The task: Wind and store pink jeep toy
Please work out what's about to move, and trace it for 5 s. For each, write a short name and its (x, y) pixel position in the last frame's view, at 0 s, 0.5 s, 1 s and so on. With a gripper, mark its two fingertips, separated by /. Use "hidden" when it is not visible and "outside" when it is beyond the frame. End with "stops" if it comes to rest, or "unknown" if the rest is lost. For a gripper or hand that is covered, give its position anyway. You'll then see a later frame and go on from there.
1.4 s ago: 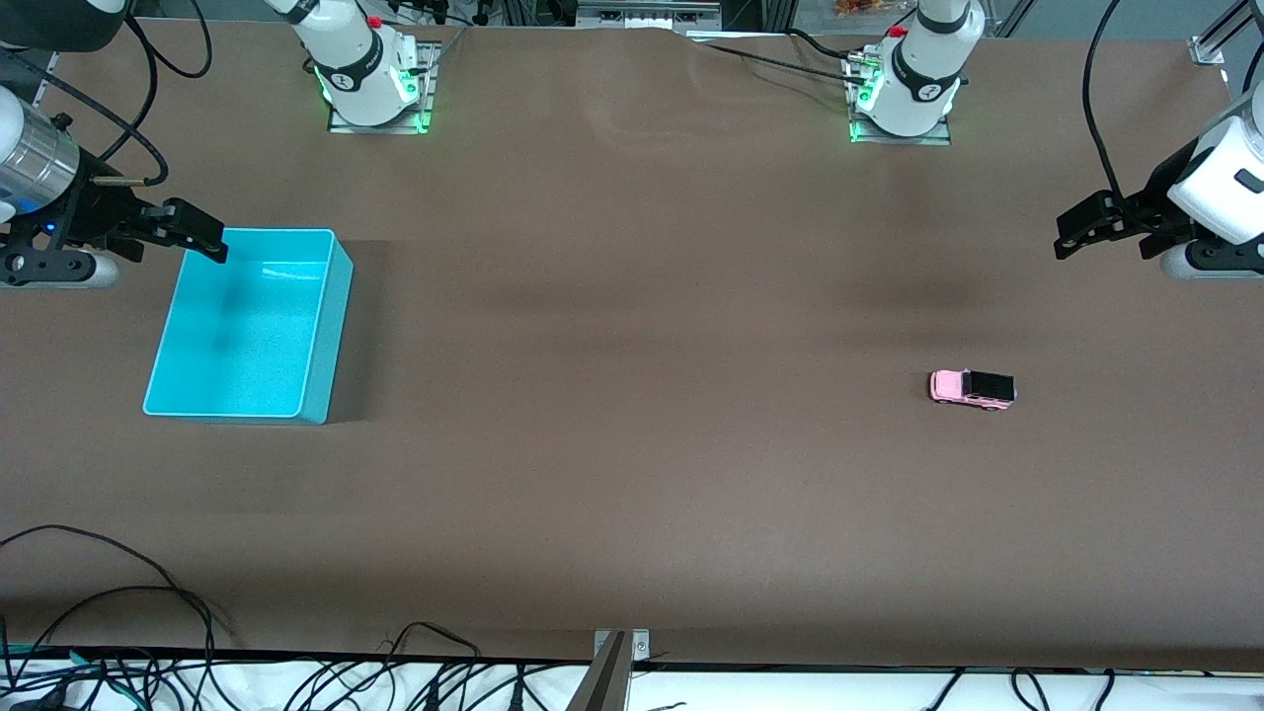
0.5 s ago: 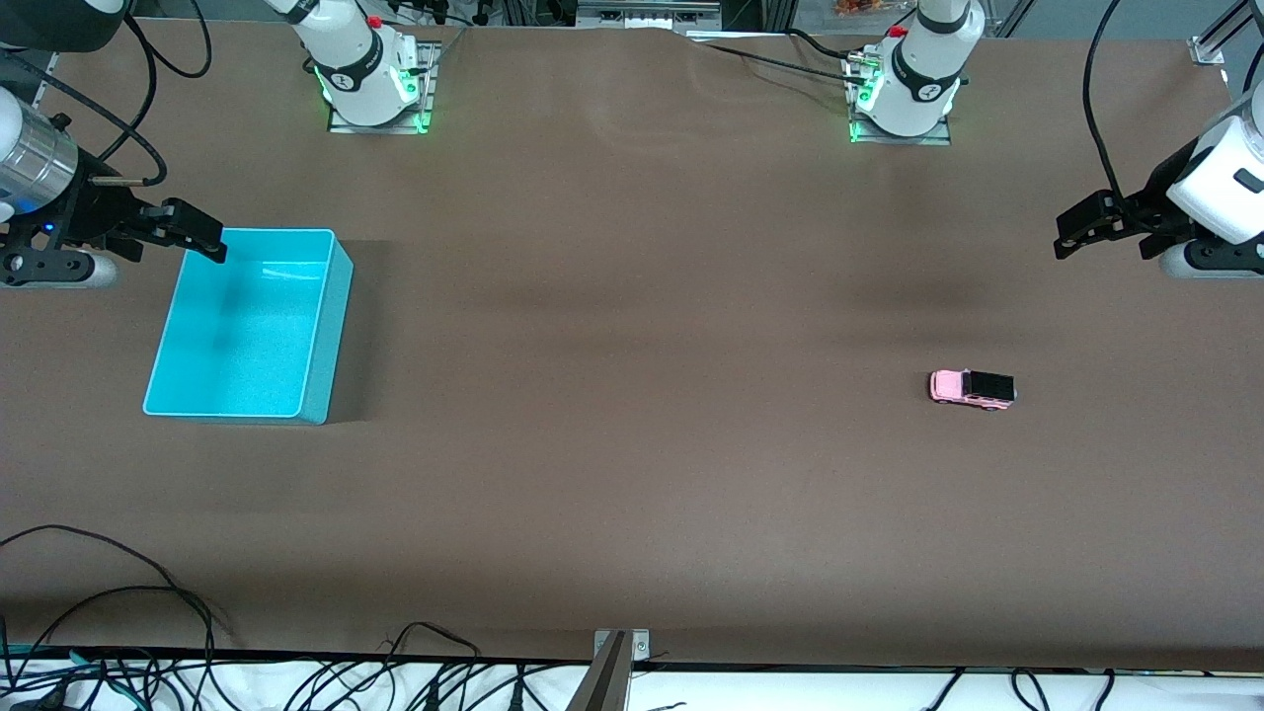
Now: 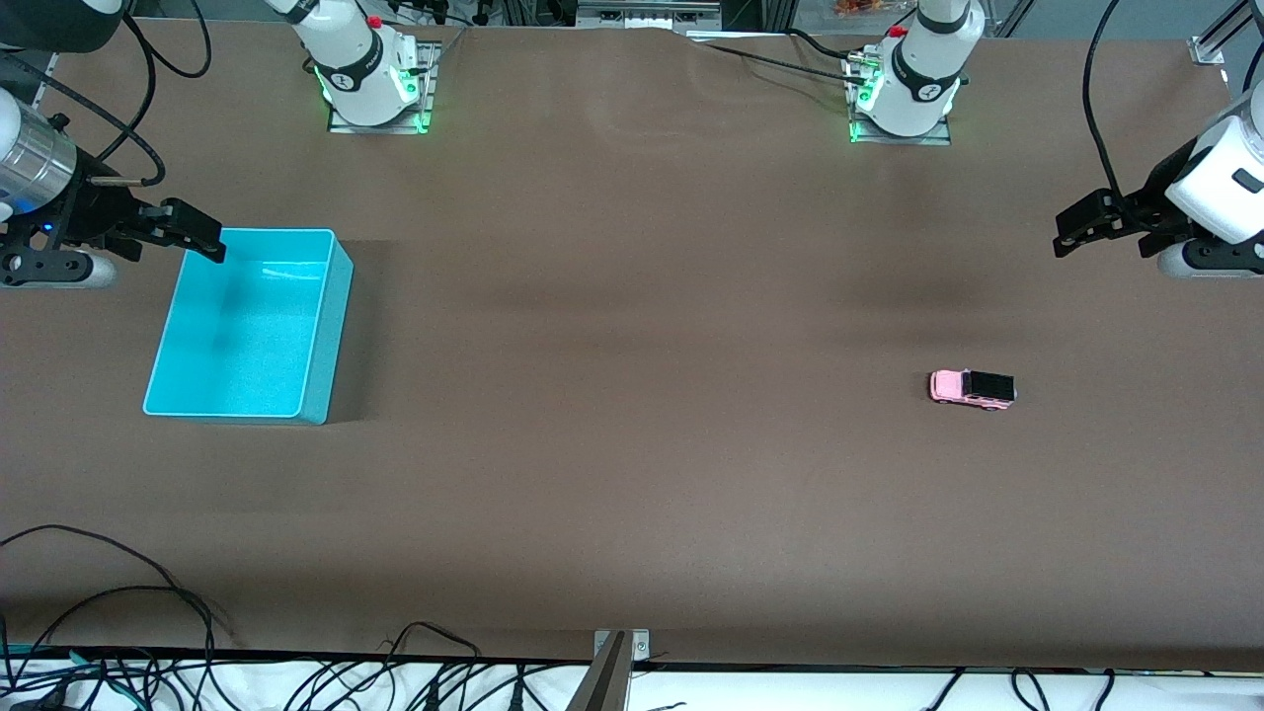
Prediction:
robot's left gripper: (1060, 247)/(1138, 248) (1059, 245)/(1137, 246) (1059, 245)/(1137, 246) (1059, 245)/(1137, 245) (1059, 245)/(1137, 245) (1057, 243)/(1135, 244) (1053, 244)/(1131, 246) (1048, 248)/(1125, 250) (1025, 267)/(1098, 270) (1026, 265)/(1094, 295) (1043, 282)/(1087, 337)

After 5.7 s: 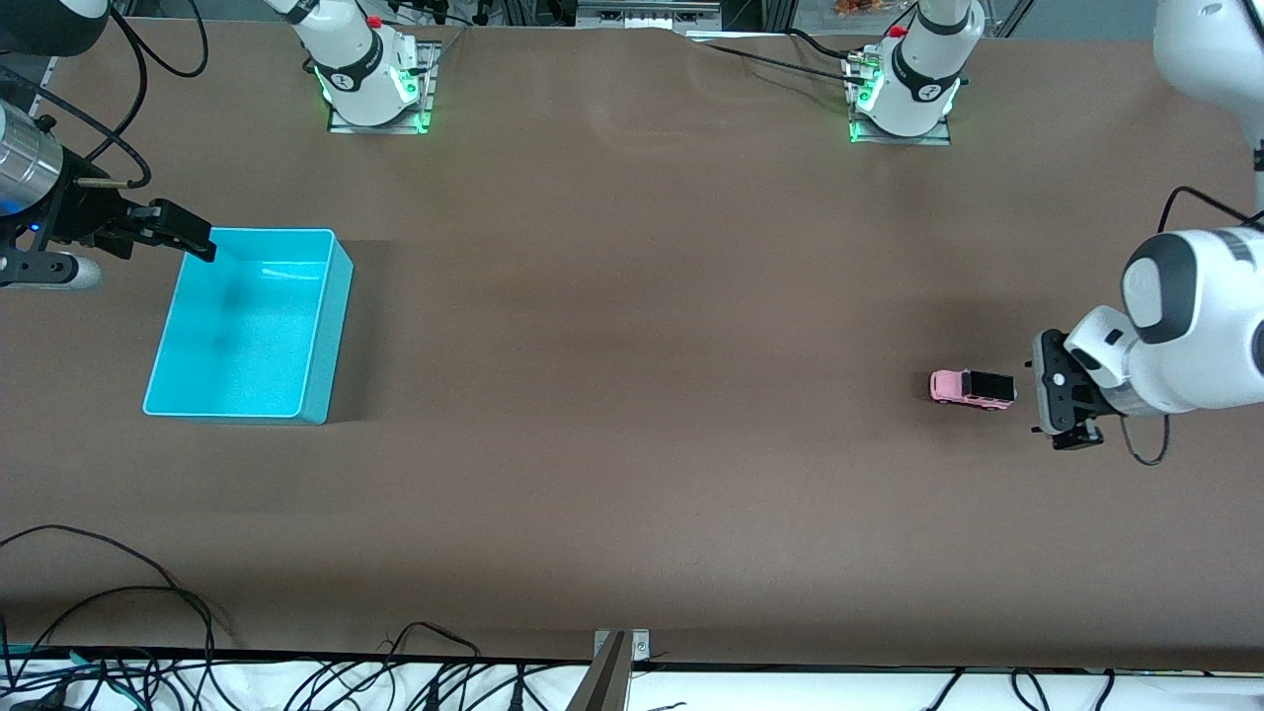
pink toy jeep: (974, 389) (974, 389) (974, 389) (974, 388) (976, 385) (990, 382) (1023, 378) (1056, 374) (1086, 370) (1099, 366) (1106, 364)
robot's left gripper: (1032, 368)/(1039, 427) (1007, 369)/(1008, 422) (988, 361)/(989, 412) (977, 359)/(976, 403) (977, 370)/(977, 397) (986, 369)/(988, 396) (1004, 368)/(1007, 394) (1054, 361)/(1058, 388) (1093, 356)/(1098, 382) (1102, 354)/(1105, 380) (1113, 352)/(1117, 377)

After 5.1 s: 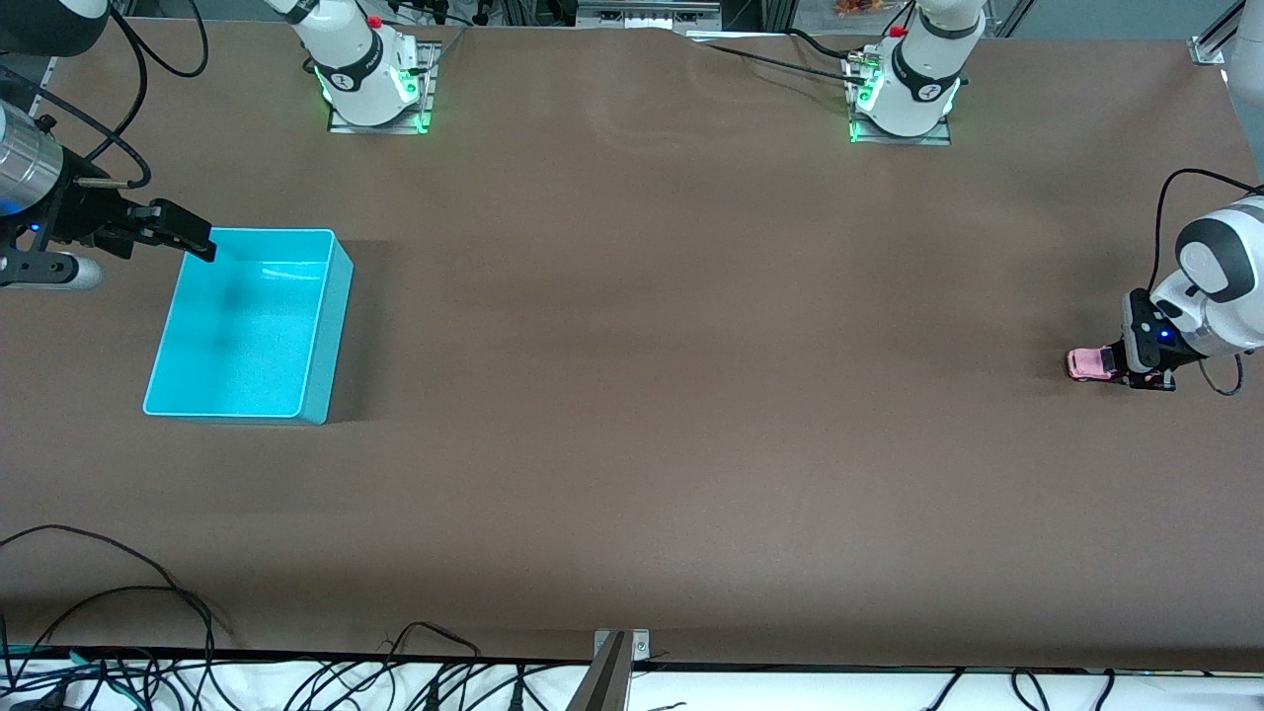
pink toy jeep: (1108, 363) (1089, 360) (1038, 357) (937, 356) (781, 352) (593, 344) (427, 337) (377, 334) stops
robot's left gripper: (1114, 352)/(1118, 377) (1136, 329)/(1141, 375) (1164, 328)/(1177, 383) (1140, 342)/(1166, 399) (1104, 331)/(1138, 387) (1066, 296)/(1112, 348) (1025, 261)/(1090, 302) (1050, 284)/(1129, 311) (1034, 250)/(1110, 274) (1079, 179)/(1164, 195) (1077, 186)/(1161, 202)
robot's right gripper: (133, 251)/(209, 253) (133, 251)/(209, 253) (133, 251)/(209, 253) (134, 251)/(209, 253) (134, 251)/(209, 253) (134, 251)/(209, 253) (134, 250)/(209, 253) (140, 247)/(215, 246) (188, 296)/(249, 261) (270, 354)/(298, 299) (351, 351)/(361, 300)

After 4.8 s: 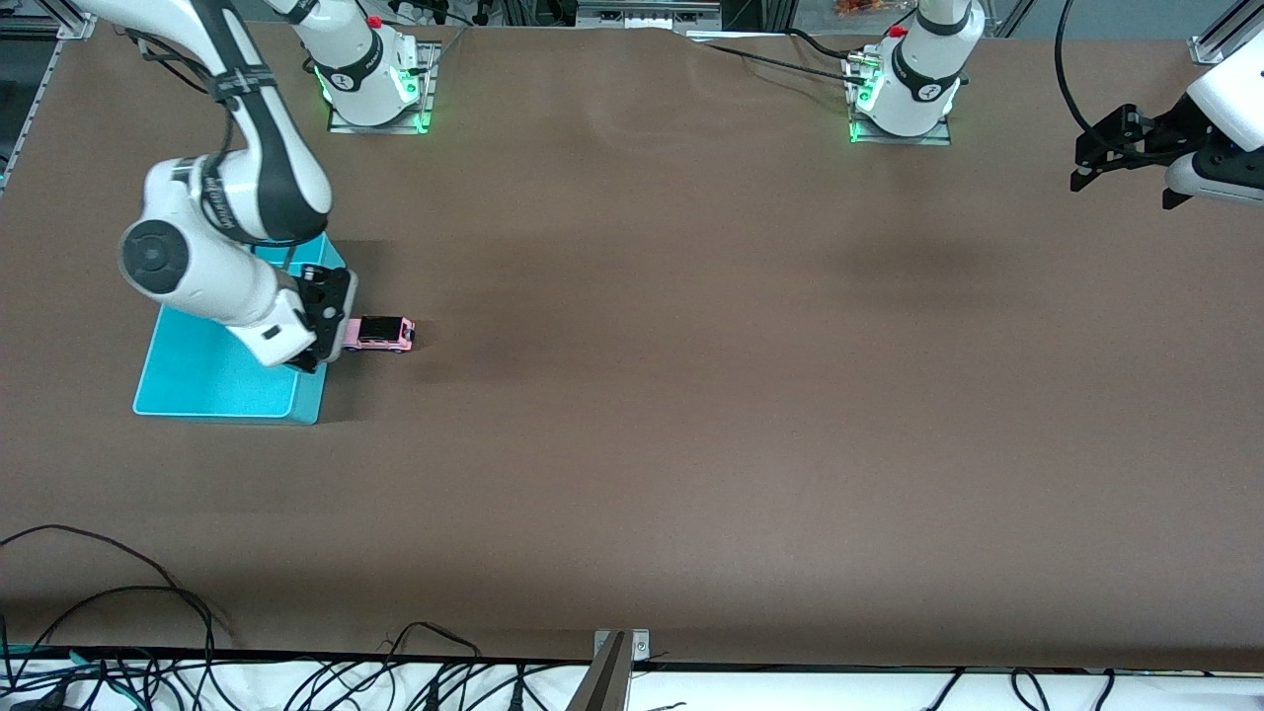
pink toy jeep: (377, 334) (377, 334) (377, 334) (374, 340) (336, 327) (289, 303) (249, 281) (267, 293) stops
robot's left gripper: (1077, 183)/(1161, 200) (1088, 198)/(1175, 215) (1071, 215)/(1156, 233) (1056, 213)/(1140, 234) stops
robot's right gripper: (328, 355)/(342, 301) (359, 352)/(368, 303) (371, 355)/(377, 308) (373, 350)/(376, 324) (339, 346)/(342, 317) (249, 299)/(250, 269) (245, 294)/(245, 267) (265, 306)/(266, 280) (273, 315)/(273, 280) (245, 353)/(247, 301) (195, 356)/(230, 301)

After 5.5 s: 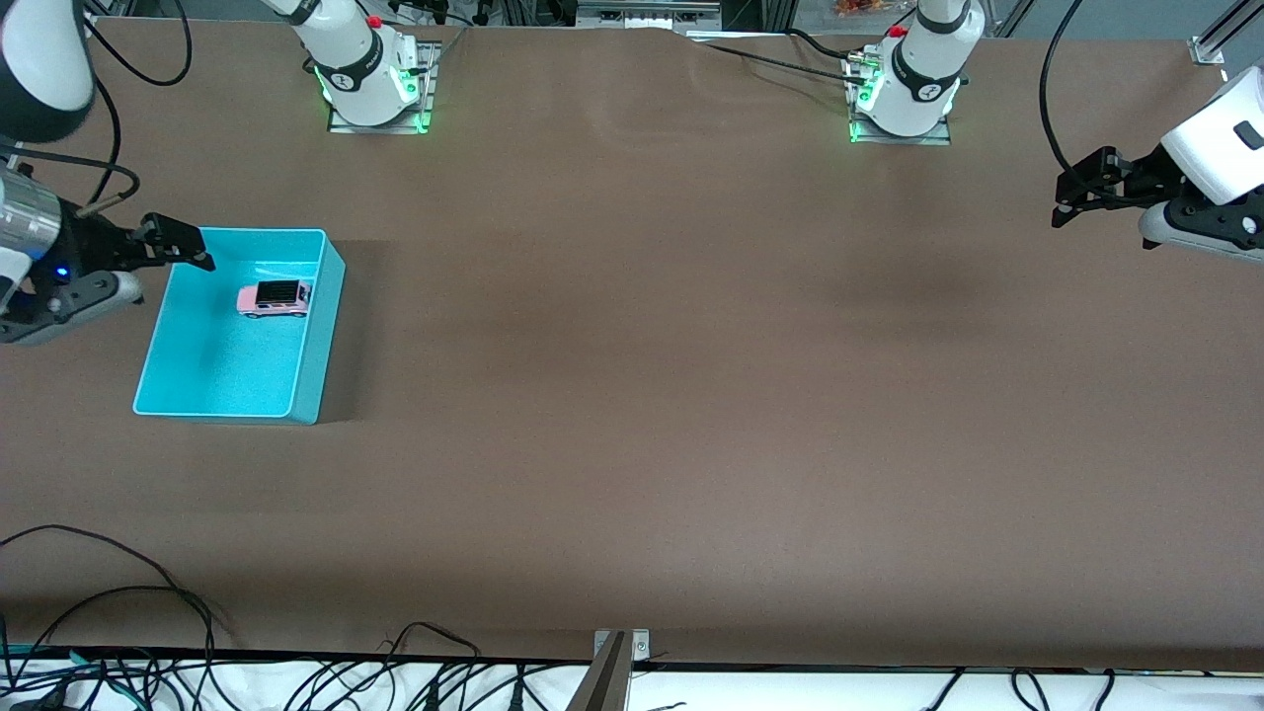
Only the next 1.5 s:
robot's right gripper: (143, 292)/(208, 263) (92, 189)/(167, 186) (125, 159)/(200, 155) (111, 228)/(189, 225)

